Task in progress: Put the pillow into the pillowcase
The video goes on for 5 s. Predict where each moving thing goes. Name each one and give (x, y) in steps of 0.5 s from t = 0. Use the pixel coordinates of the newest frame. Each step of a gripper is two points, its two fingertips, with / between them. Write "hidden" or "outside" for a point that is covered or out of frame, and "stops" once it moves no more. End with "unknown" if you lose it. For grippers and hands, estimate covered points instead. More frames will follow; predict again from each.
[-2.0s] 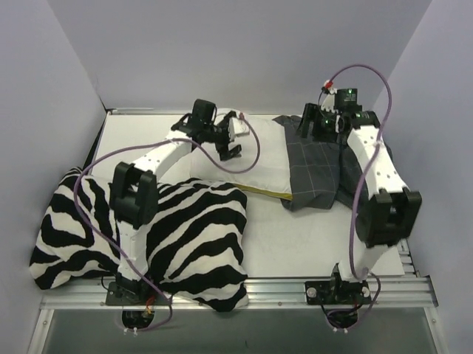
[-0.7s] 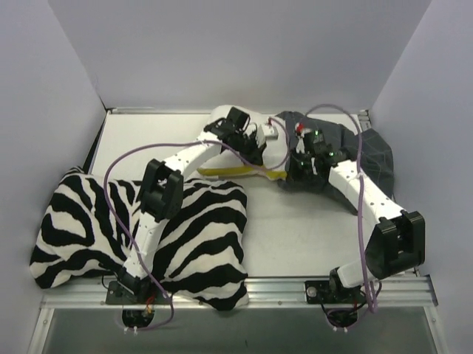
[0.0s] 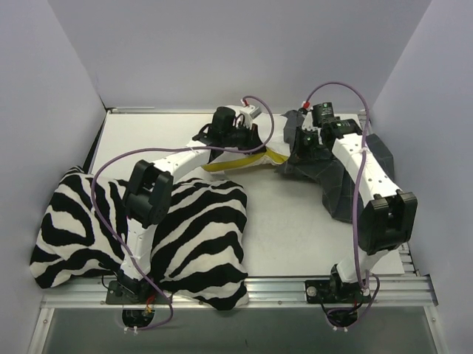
white pillow with yellow edge: (251, 142) (248, 146) (244, 150) (244, 151) (246, 153) (246, 156) (246, 156) (246, 156) (253, 154) (265, 154) (265, 154)
dark grey checked pillowcase: (338, 164) (334, 167) (329, 167) (332, 171) (320, 171) (327, 181) (327, 181) (327, 181) (319, 165) (329, 161) (328, 159)
robot's left gripper: (265, 148)/(266, 149) (264, 162)/(265, 163) (249, 135)/(263, 149) (215, 134)/(231, 143) (230, 145)/(230, 145) (232, 150)/(235, 151) (225, 114)/(241, 122) (225, 132)/(240, 139) (244, 132)/(244, 132) (231, 130)/(246, 133) (223, 155)/(233, 160)
robot's right gripper: (289, 162)/(289, 162) (273, 161)/(278, 164) (285, 133)/(299, 135) (284, 151)/(285, 151) (251, 136)/(251, 136) (264, 156)/(272, 157) (288, 120)/(300, 121) (283, 134)/(286, 134) (251, 117)/(251, 117) (266, 117)/(283, 115) (286, 173)/(300, 171)

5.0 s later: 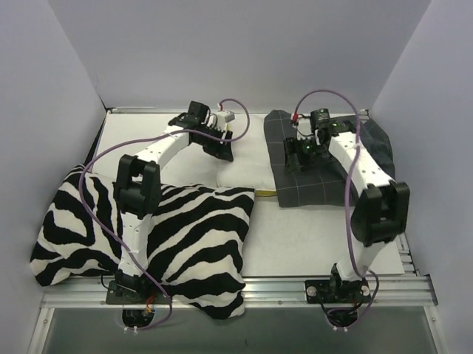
white pillow with yellow edge: (265, 154) (276, 148) (277, 148) (279, 146) (284, 142) stops
dark grey checked pillowcase: (328, 159) (328, 148) (330, 146) (332, 145) (331, 142) (329, 145) (328, 147) stops
robot's left gripper: (223, 155)/(233, 160) (231, 152)/(242, 156) (226, 165)/(240, 169) (233, 167)/(239, 168) (247, 148)/(247, 148) (237, 144)/(248, 146) (237, 155)/(239, 174) (252, 129)/(255, 150) (221, 141)/(234, 145) (229, 144)/(243, 143) (240, 147)/(247, 144)
robot's right gripper: (286, 173)/(300, 171) (293, 143)/(307, 143) (285, 188)/(295, 185) (291, 189)/(291, 189) (255, 141)/(255, 141) (290, 179)/(300, 175) (317, 197)/(334, 182) (311, 175)/(327, 161) (282, 118)/(293, 116) (264, 145)/(277, 145) (260, 142)/(269, 142)

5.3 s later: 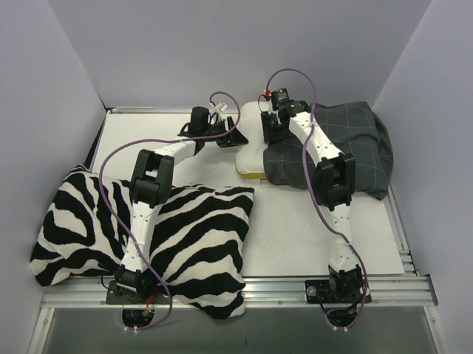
white pillow with yellow edge: (287, 141) (284, 141) (255, 116) (202, 66) (243, 97) (285, 128) (315, 155) (317, 164) (292, 160) (268, 161) (263, 162)
dark grey checked pillowcase: (330, 149) (324, 148) (282, 128) (215, 89) (234, 109) (252, 129) (266, 143) (261, 145) (230, 144) (201, 145) (210, 142)
robot's left gripper: (241, 143)/(248, 141) (238, 146)/(247, 144) (232, 118)/(232, 118) (190, 19)/(190, 19) (297, 114)/(297, 114) (291, 151)/(300, 162) (251, 121)/(263, 131) (246, 133)/(259, 144) (238, 118)/(253, 131) (261, 132)/(273, 144) (287, 140)/(287, 140)
robot's right gripper: (267, 141)/(273, 141) (255, 138)/(255, 138) (228, 114)/(228, 114) (206, 59)/(206, 59) (307, 125)/(307, 125) (323, 179)/(323, 179) (357, 176)/(373, 183) (347, 184)/(361, 190) (293, 179)/(303, 180) (316, 159)/(327, 166) (298, 165)/(299, 166)

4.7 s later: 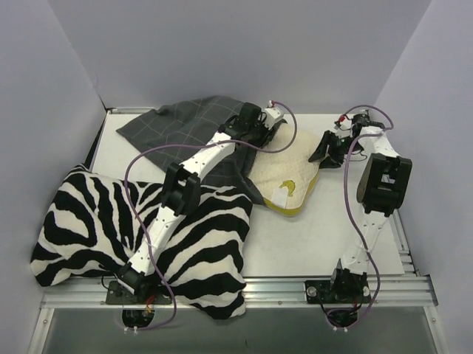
white pillow with yellow edge: (268, 161) (260, 163) (269, 156) (276, 160) (270, 159) (265, 153) (262, 154) (259, 158) (252, 158) (255, 166) (253, 167)
dark grey checked pillowcase: (201, 145) (216, 140) (216, 142) (235, 148) (229, 145) (218, 142) (213, 143) (208, 147) (197, 151) (206, 153) (203, 153)
robot's left gripper: (261, 136)/(267, 142) (312, 152)/(312, 152) (295, 158)/(300, 171) (253, 149)/(263, 160) (276, 179)/(282, 192) (271, 211)/(271, 211) (277, 167)/(284, 184) (280, 181)/(280, 181) (280, 177)/(276, 197) (260, 117)/(275, 127) (287, 131)/(298, 143)
robot's right gripper: (309, 161)/(316, 166) (293, 165)/(293, 166) (306, 155)/(306, 156) (317, 164)/(323, 174) (299, 181)/(299, 181) (297, 165)/(297, 165) (293, 170)/(293, 171) (291, 172)/(291, 173) (286, 173)/(287, 173) (308, 164)/(316, 176) (294, 158)/(297, 162)

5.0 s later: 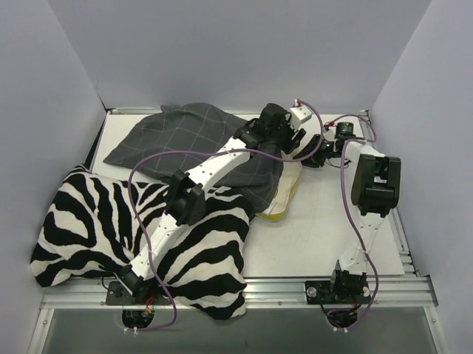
white pillow with yellow edge: (253, 167) (248, 173) (247, 174) (244, 175) (243, 175) stops
robot's left gripper: (288, 131)/(298, 143) (271, 134)/(277, 141) (269, 136)/(277, 145) (280, 141)/(284, 147) (274, 148)/(278, 153) (271, 144)/(272, 146) (278, 151)/(278, 151) (292, 145)/(295, 152) (265, 125)/(273, 136) (264, 136)/(272, 147) (276, 146)/(276, 146)
robot's right gripper: (294, 159)/(296, 162) (293, 172)/(293, 173) (285, 178)/(286, 179) (284, 177)/(285, 177) (282, 176)/(282, 176) (281, 178)/(281, 178) (279, 176)/(279, 176) (276, 172)/(276, 173) (276, 178)/(276, 179) (274, 179)/(274, 179) (271, 177)/(272, 177)

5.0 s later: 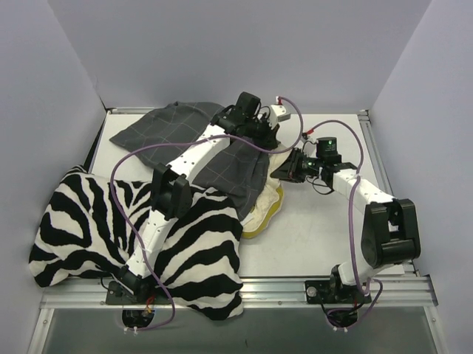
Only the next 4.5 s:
white pillow with yellow edge: (239, 175) (243, 176) (253, 181) (258, 181) (248, 176) (243, 175) (244, 175) (253, 163) (261, 164) (259, 158)
dark grey checked pillowcase: (200, 154) (208, 152) (215, 153) (217, 153) (214, 151) (217, 149) (218, 150) (219, 145) stops
robot's left gripper: (278, 146)/(278, 146) (288, 156)/(288, 156) (291, 159)/(291, 159) (291, 153)/(291, 153) (293, 153)/(293, 153) (301, 142)/(301, 142) (301, 152)/(301, 152) (308, 173)/(310, 189) (266, 164)/(273, 177) (272, 189)/(273, 191)
robot's right gripper: (271, 176)/(271, 177) (276, 175)/(281, 180) (295, 183)/(300, 188) (312, 187)/(320, 195) (290, 177)/(291, 177) (272, 165)/(272, 165) (281, 165)/(281, 165) (301, 146)/(301, 147) (309, 168)/(318, 181) (282, 196)/(285, 201)

